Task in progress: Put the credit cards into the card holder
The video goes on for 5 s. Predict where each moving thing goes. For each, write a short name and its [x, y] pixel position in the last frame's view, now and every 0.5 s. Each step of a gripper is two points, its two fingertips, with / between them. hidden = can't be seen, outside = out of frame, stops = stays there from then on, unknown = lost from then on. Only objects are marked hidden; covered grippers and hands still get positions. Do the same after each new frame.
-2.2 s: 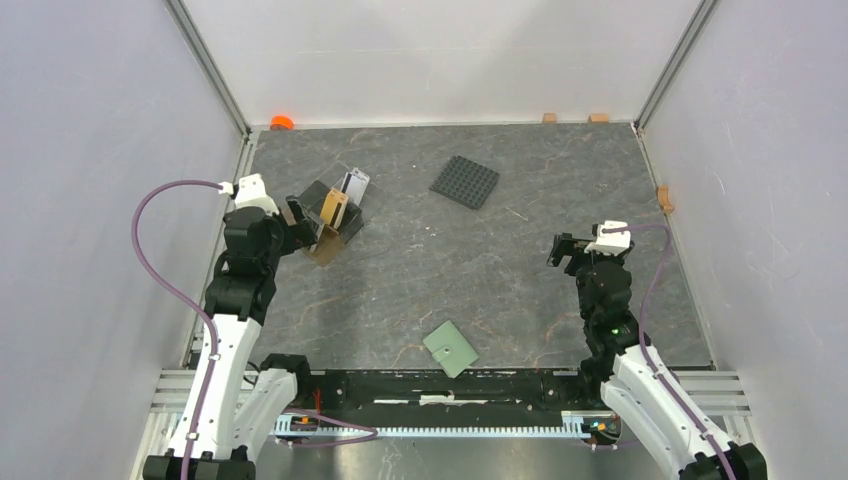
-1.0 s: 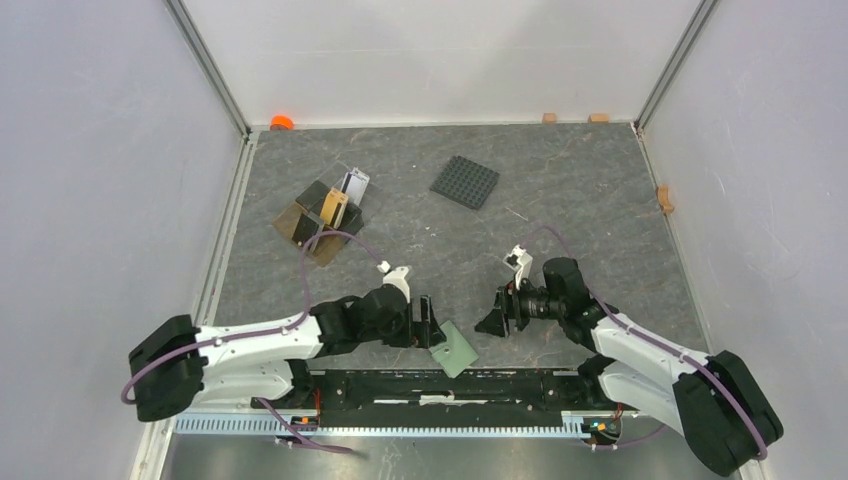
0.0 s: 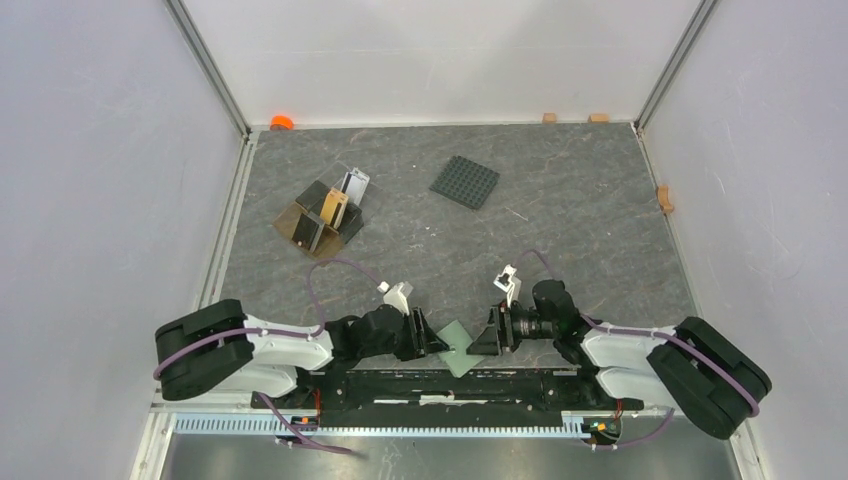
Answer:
green card holder wallet: [457, 347] [461, 350] [455, 324] [466, 318] [468, 330] [471, 338] [474, 345] [474, 351] [475, 341] [475, 320] [476, 299]
robot's left gripper: [437, 349]/[447, 346] [445, 347]/[447, 347] [432, 322]/[443, 325] [436, 318]/[450, 331] [448, 334]/[461, 352] [453, 341]/[463, 356] [460, 349]/[466, 358] [464, 359]/[464, 359] [462, 359]/[462, 359] [466, 358]/[466, 358] [448, 319]/[465, 333]
robot's right gripper: [467, 351]/[476, 344] [465, 351]/[468, 349] [459, 323]/[459, 323] [472, 315]/[472, 315] [470, 328]/[470, 328] [470, 337]/[470, 337] [471, 344]/[471, 344] [472, 349]/[472, 349] [471, 343]/[471, 343] [470, 332]/[470, 332] [484, 297]/[484, 297]

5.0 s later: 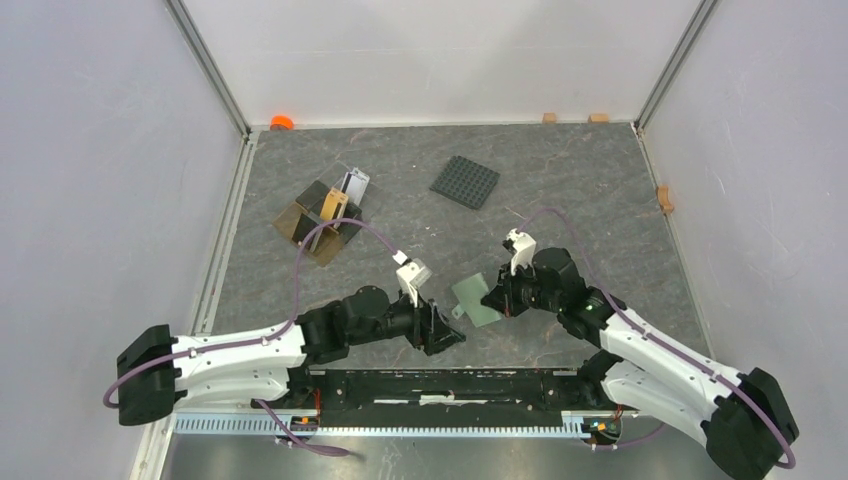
green card holder wallet: [476, 300] [473, 294] [464, 298] [450, 315] [425, 311] [409, 308] [450, 306] [498, 300] [487, 301] [482, 303] [476, 304]
robot's left gripper: [450, 321]/[465, 335] [436, 316]/[457, 319] [444, 310]/[448, 311] [443, 319]/[443, 319] [431, 302]/[431, 302] [407, 305]/[407, 305] [455, 303]/[455, 303] [489, 295]/[489, 295] [462, 308]/[462, 308] [452, 317]/[452, 317] [448, 319]/[448, 319]
robot's right gripper: [483, 299]/[483, 299] [479, 291]/[479, 291] [471, 298]/[471, 298] [470, 308]/[490, 296] [469, 321]/[486, 310] [462, 322]/[473, 318] [474, 285]/[491, 280] [512, 269]/[537, 265] [493, 288]/[511, 281] [493, 299]/[507, 294] [482, 305]/[493, 299]

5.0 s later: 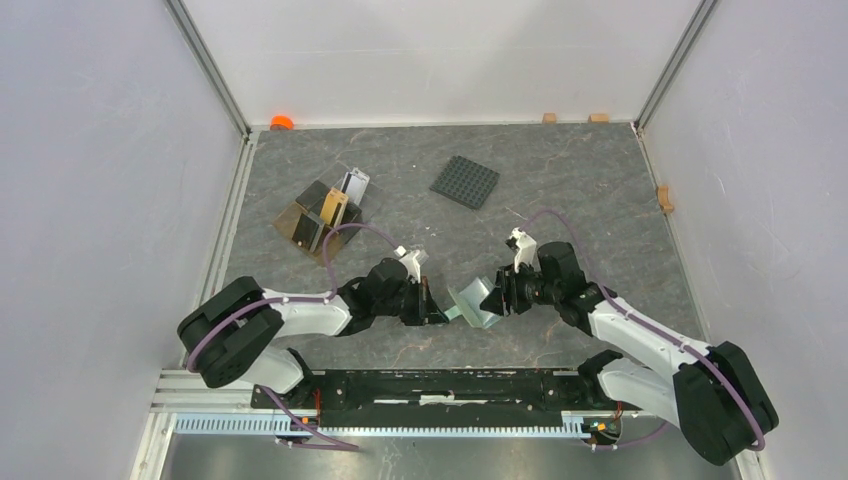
robot's left gripper: [447, 320]/[447, 320] [440, 317]/[440, 317] [432, 310]/[442, 310] [433, 299]/[452, 300] [449, 303]/[449, 303] stops
robot's right gripper: [481, 305]/[492, 299] [460, 321]/[472, 310] [457, 325]/[469, 315] [456, 325]/[469, 315] [461, 324]/[474, 314] [484, 302]/[497, 295] [483, 310]/[493, 306] [482, 306]/[491, 302] [484, 305]/[488, 303] stops

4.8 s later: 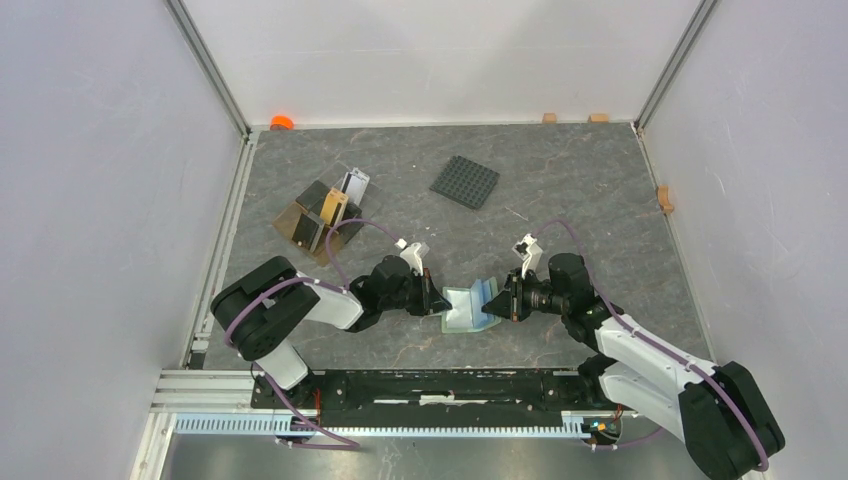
robot's left gripper: [450, 304]/[450, 304] [450, 304]/[450, 304] [440, 298]/[449, 298] [438, 293]/[458, 293] [455, 299]/[455, 299] [457, 300]/[457, 300] [456, 301]/[456, 301] [449, 300]/[449, 300] [417, 280]/[441, 284] [331, 222]/[365, 212] [297, 223]/[325, 212]
robot's right gripper: [482, 307]/[483, 307] [487, 310]/[488, 310] [501, 314]/[501, 314] [501, 314]/[501, 314] [514, 304]/[517, 303] [484, 292]/[489, 289] [476, 321]/[481, 318] [492, 309]/[497, 307] [500, 301]/[508, 298] [498, 297]/[508, 292] [493, 299]/[504, 292]

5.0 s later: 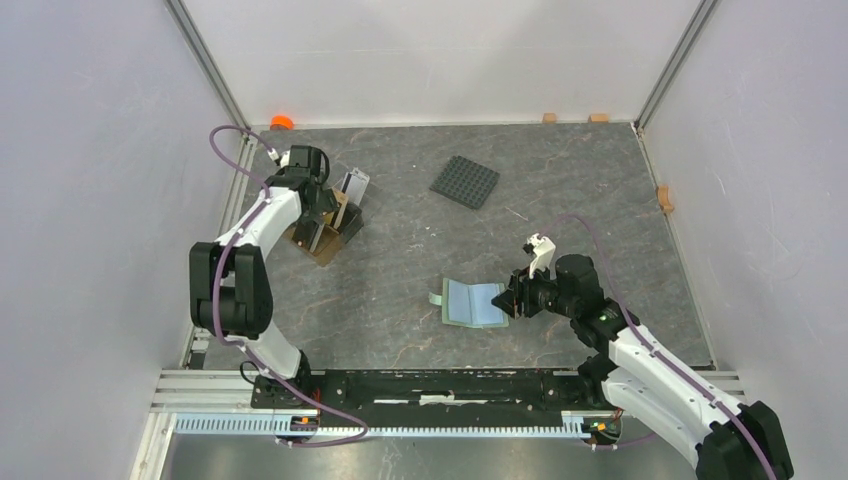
black credit card: [307, 232] [307, 232] [311, 230] [318, 227] [319, 225] [319, 226] [319, 226] [319, 227] [405, 230] [454, 286] [461, 299]
robot's left gripper: [297, 223]/[325, 211] [303, 222]/[329, 212] [310, 219]/[331, 211] [318, 213]/[332, 208] [321, 209]/[327, 206] [318, 209]/[319, 209] [304, 212]/[304, 212] [307, 202]/[307, 202] [409, 228]/[409, 228] [450, 275]/[450, 275] [454, 282]/[454, 282]
robot's right gripper: [493, 300]/[504, 293] [491, 305]/[503, 297] [491, 306]/[503, 298] [490, 306]/[503, 299] [490, 307]/[502, 299] [490, 306]/[502, 299] [491, 306]/[503, 298] [491, 301]/[504, 292] [476, 276]/[492, 251] [471, 288]/[475, 267] [463, 295]/[463, 291]

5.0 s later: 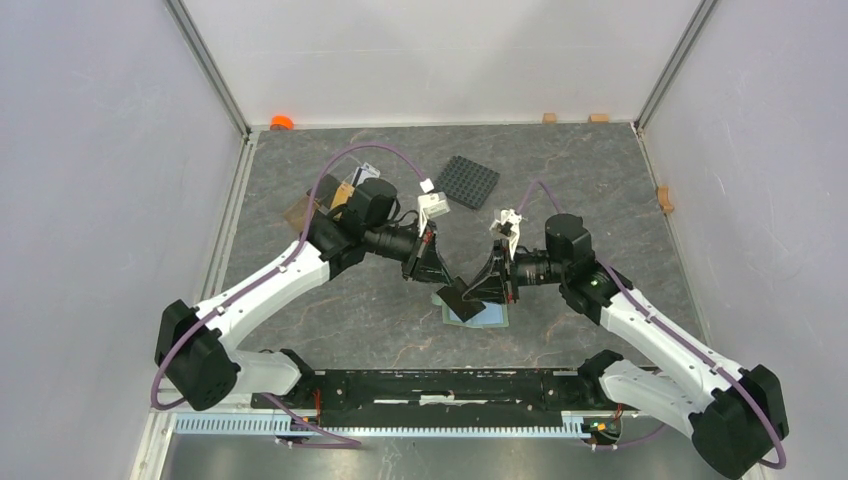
black credit card: [461, 300] [483, 292] [488, 307] [487, 308] [484, 310] [481, 311] [478, 309] stops
robot's left gripper: [455, 282]/[455, 282] [432, 273]/[454, 284] [429, 293]/[454, 300] [440, 306]/[446, 307] [442, 308]/[444, 308] stops
robot's right gripper: [463, 294]/[463, 293] [485, 287]/[485, 287] [491, 303]/[491, 303] [490, 304]/[490, 304] [488, 308]/[488, 308] [485, 309]/[485, 309] [483, 305]/[483, 305] [478, 299]/[478, 299] [474, 301]/[474, 301] [480, 294]/[486, 294] [482, 299]/[490, 298]

